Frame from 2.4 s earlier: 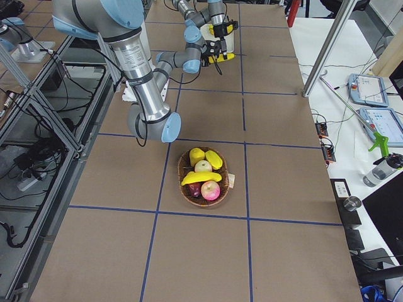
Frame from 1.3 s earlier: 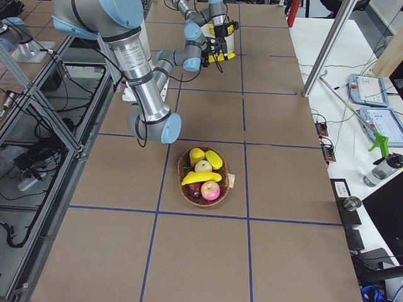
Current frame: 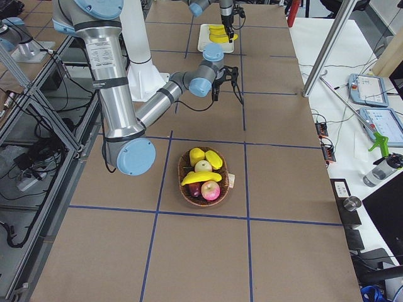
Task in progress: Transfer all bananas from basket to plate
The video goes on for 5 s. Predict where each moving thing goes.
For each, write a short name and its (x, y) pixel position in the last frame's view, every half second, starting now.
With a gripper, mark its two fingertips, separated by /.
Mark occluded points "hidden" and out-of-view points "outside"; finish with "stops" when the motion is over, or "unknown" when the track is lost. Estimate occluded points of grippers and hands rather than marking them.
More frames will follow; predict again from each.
robot's left gripper: (229, 39)/(230, 41) (225, 26)/(226, 28) (225, 30)/(227, 32) (225, 31)/(227, 33) (226, 27)/(230, 29) (229, 18)/(235, 20) (227, 26)/(230, 27) (225, 30)/(228, 31) stops
robot's right gripper: (218, 86)/(217, 101) (217, 113)/(220, 128) (215, 122)/(219, 136) (214, 121)/(219, 136) (214, 121)/(218, 136) (204, 128)/(209, 143) (195, 147)/(200, 163) (193, 163)/(198, 179) (191, 172)/(196, 187) (187, 173)/(192, 187) (188, 178)/(191, 186)

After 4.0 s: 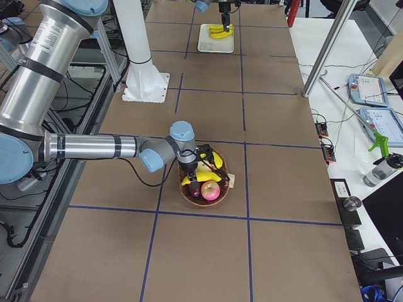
yellow banana: (201, 177) (201, 177) (201, 177) (206, 169) (215, 152) (225, 135) (229, 117) (226, 99) (224, 80) (218, 73) (215, 69)
robot's left gripper: (225, 31)/(227, 33) (224, 32)/(227, 34) (224, 33)/(227, 34) (224, 33)/(227, 34) (224, 32)/(227, 34) (226, 34)/(228, 35) (226, 38)/(228, 38) (225, 41)/(228, 40) (224, 45)/(228, 44) (220, 50)/(225, 49) (218, 59)/(223, 58)
robot's right gripper: (190, 172)/(195, 187) (187, 173)/(192, 187) (188, 178)/(191, 186) (189, 177)/(192, 184) (195, 170)/(198, 176) (206, 146)/(209, 153) (217, 114)/(218, 121) (216, 89)/(216, 96) (209, 76)/(210, 83) (203, 70)/(204, 77) (202, 66)/(203, 72)

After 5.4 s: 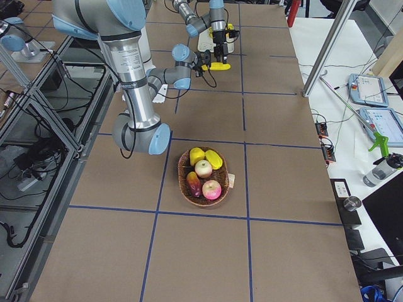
yellow banana: (216, 67) (216, 66) (217, 66) (218, 65) (219, 64) (219, 59) (219, 45) (220, 42) (221, 39) stops
robot's left gripper: (219, 65)/(225, 64) (219, 68)/(224, 68) (219, 69)/(223, 68) (219, 69)/(222, 69) (221, 68)/(223, 68) (225, 61)/(228, 61) (223, 43)/(225, 45) (223, 30)/(227, 32) (227, 33)/(231, 35) (226, 31)/(231, 34) (223, 19)/(229, 23)
robot's right gripper: (203, 65)/(203, 71) (203, 64)/(204, 70) (203, 64)/(204, 70) (203, 64)/(204, 70) (202, 59)/(203, 74) (205, 73)/(205, 88) (210, 104)/(212, 119) (208, 134)/(214, 150) (205, 151)/(213, 169) (202, 163)/(210, 181) (196, 175)/(203, 194)

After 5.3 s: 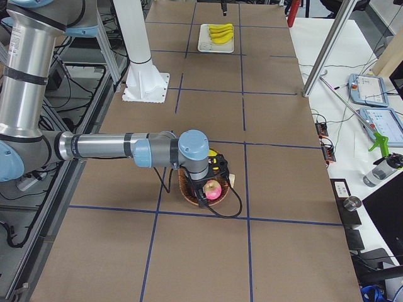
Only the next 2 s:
robot's left gripper: (222, 11)/(224, 17) outside/(218, 4) outside stops
robot's right gripper: (195, 181)/(201, 201) (194, 186)/(199, 207) (191, 189)/(196, 210) stops

